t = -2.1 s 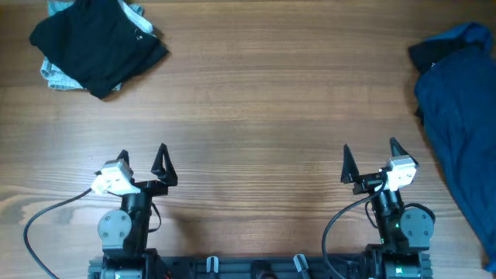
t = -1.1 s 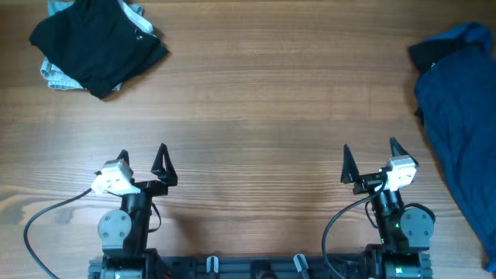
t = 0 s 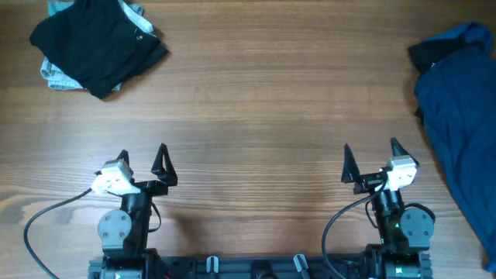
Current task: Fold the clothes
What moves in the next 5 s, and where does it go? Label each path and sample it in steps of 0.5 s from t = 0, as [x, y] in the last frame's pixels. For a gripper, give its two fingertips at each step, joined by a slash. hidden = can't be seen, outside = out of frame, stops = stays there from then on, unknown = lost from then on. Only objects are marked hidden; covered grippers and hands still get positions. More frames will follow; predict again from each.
navy blue shorts: [465, 133] [465, 133] [465, 133] [465, 133] [465, 133] [465, 133] [465, 133] [465, 133] [459, 127] [401, 112] [309, 107]
robot's right gripper: [348, 145]/[391, 139] [349, 143]/[382, 140] [373, 114]/[411, 107] [414, 14]/[456, 29] [409, 44]/[448, 54] [411, 65]/[441, 71] [426, 76]/[455, 85] [420, 81]/[442, 87] [440, 65]/[440, 66] [364, 36]/[364, 36] [222, 73]/[224, 73]

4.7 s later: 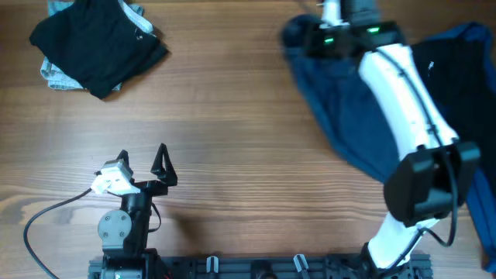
navy blue shorts: [367, 105] [270, 108] [262, 110] stops
robot's left gripper: [127, 151]/[163, 145] [127, 151]/[163, 145] [127, 151]/[163, 145] [127, 151]/[163, 145] [143, 142]/[179, 148] [165, 135]/[197, 142] [189, 128]/[213, 126] [181, 118]/[208, 113] [172, 122]/[201, 115] stops
robot's right gripper: [304, 43]/[304, 43] [190, 97]/[197, 96] [190, 101]/[222, 94] [321, 86]/[357, 98] [316, 128]/[349, 142] [313, 135]/[345, 151] [312, 135]/[344, 151] [312, 141]/[342, 156] [321, 145]/[335, 153] [339, 151]/[344, 154] [346, 151]/[352, 154]

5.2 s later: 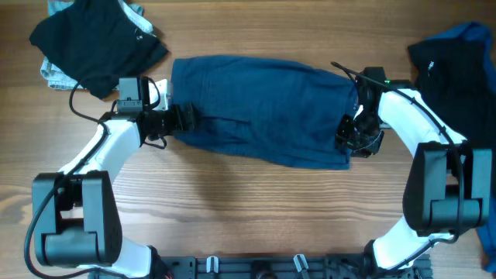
navy blue shorts: [262, 111] [262, 111] [262, 111] [262, 111] [262, 111] [262, 111] [266, 113] [273, 113] stops
robot's right gripper: [338, 148]/[351, 154] [329, 146]/[343, 152] [335, 153]/[337, 154] [331, 153]/[356, 163] [329, 151]/[346, 157] [333, 154]/[341, 157] [342, 161]/[342, 162] [360, 149]/[361, 149] [350, 111]/[384, 125] [345, 96]/[374, 110] [343, 107]/[372, 119]

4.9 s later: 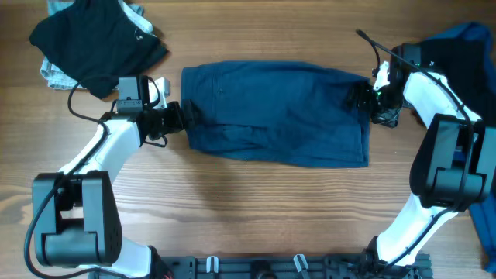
navy blue shorts: [275, 113] [275, 113] [280, 115] [291, 113] [294, 114] [295, 115] [295, 115] [280, 112] [255, 107] [242, 103] [255, 102]
robot's left gripper: [174, 123]/[201, 113] [174, 123]/[201, 113] [174, 123]/[201, 113] [174, 123]/[201, 113] [177, 121]/[204, 111] [188, 119]/[211, 109] [211, 116]/[233, 109] [221, 119]/[221, 119] [180, 119]/[180, 119] [172, 91]/[172, 91] [205, 79]/[205, 79]
robot's right gripper: [343, 106]/[373, 119] [345, 112]/[353, 115] [353, 123]/[354, 123] [377, 109]/[378, 109] [355, 103]/[389, 116] [344, 100]/[375, 114] [322, 100]/[353, 111] [313, 100]/[345, 110] [307, 101]/[339, 109] [292, 109]/[307, 112] [290, 116]/[303, 119]

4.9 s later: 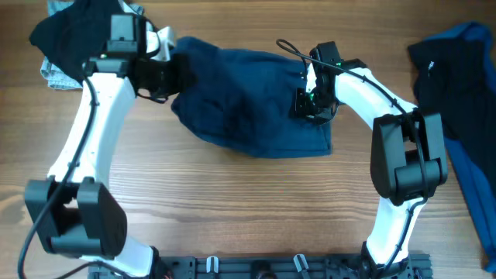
navy blue shorts: [250, 101] [272, 105] [280, 108] [281, 108] [255, 100] [237, 100] [250, 109] [254, 109] stops
robot's left gripper: [195, 80]/[195, 79] [246, 89]/[246, 89] [269, 91]/[270, 91] [247, 91]/[247, 91] [197, 70]/[198, 70] [212, 67]/[213, 67] [257, 86]/[258, 86] [271, 88]/[275, 89] [265, 95]/[274, 96] [248, 109]/[248, 109] [265, 119]/[265, 119]
robot's right gripper: [290, 116]/[303, 119] [287, 116]/[303, 120] [297, 117]/[319, 125] [349, 91]/[378, 107] [348, 93]/[378, 109] [340, 94]/[370, 109] [338, 93]/[368, 108] [338, 93]/[368, 108] [330, 88]/[356, 102] [281, 60]/[281, 60] [273, 74]/[273, 74]

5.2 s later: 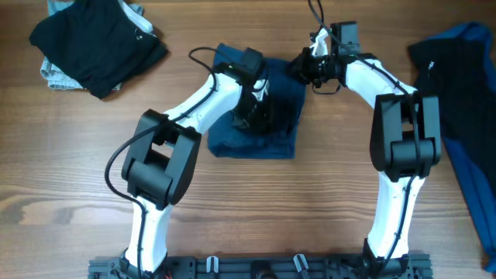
navy blue shorts: [257, 106] [263, 116] [263, 115] [263, 115] [263, 115] [263, 115] [263, 115] [263, 115] [266, 115] [277, 114] [238, 54]
robot's left gripper: [270, 129]/[270, 129] [279, 143]/[279, 143] [245, 120]/[245, 120] [233, 146]/[234, 146] [228, 162]/[228, 162] [220, 130]/[235, 129] [205, 108]/[237, 102] [215, 109]/[244, 105] [232, 112]/[250, 109] [247, 107]/[247, 107] [206, 51]/[207, 51]
robot's right gripper: [284, 70]/[284, 70] [286, 79]/[286, 79] [304, 67]/[306, 68] [266, 75]/[270, 77] [275, 76]/[278, 79] [296, 41]/[311, 53] [312, 67]/[335, 77] [312, 76]/[342, 81] [317, 85]/[348, 89] [307, 97]/[339, 101] [303, 124]/[333, 131]

